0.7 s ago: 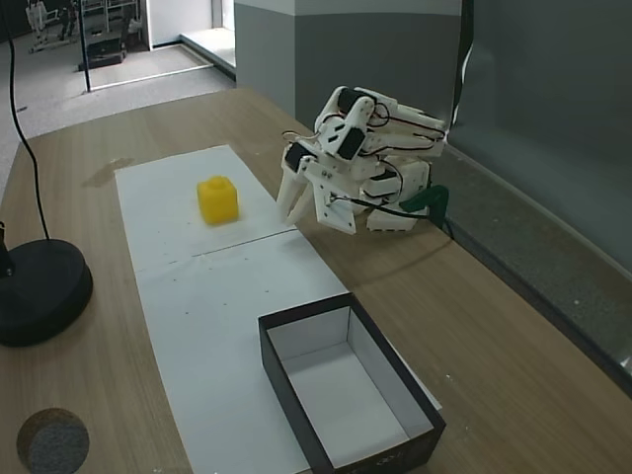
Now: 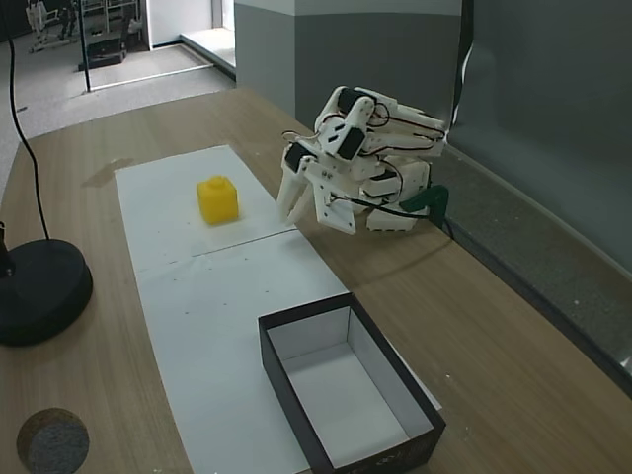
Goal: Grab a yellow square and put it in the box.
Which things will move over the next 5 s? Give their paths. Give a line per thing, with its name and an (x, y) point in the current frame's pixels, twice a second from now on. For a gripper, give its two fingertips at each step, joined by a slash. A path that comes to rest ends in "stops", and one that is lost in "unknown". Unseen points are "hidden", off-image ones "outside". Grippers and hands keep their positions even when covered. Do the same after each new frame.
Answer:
yellow cube: (217, 200) (217, 200) (217, 200) (217, 198) (216, 189) (214, 179) (252, 168) (336, 210) (370, 272) (372, 290) (352, 346)
gripper: (285, 222)/(284, 222) (247, 188)/(247, 187) (232, 79)/(226, 45) (240, 142)/(202, 129) (241, 187)/(201, 195) (234, 202)/(219, 206) (253, 175)/(239, 173) (326, 228)/(321, 226) (395, 288)/(396, 291) (386, 305)/(386, 310) (361, 303)/(356, 311)

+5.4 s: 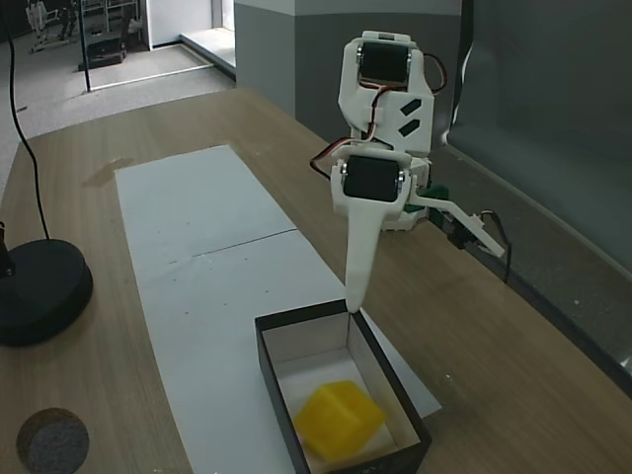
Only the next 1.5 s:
gripper: (362, 303)/(356, 309) (340, 162)/(340, 162) (278, 86)/(278, 86) (252, 134)/(252, 134)

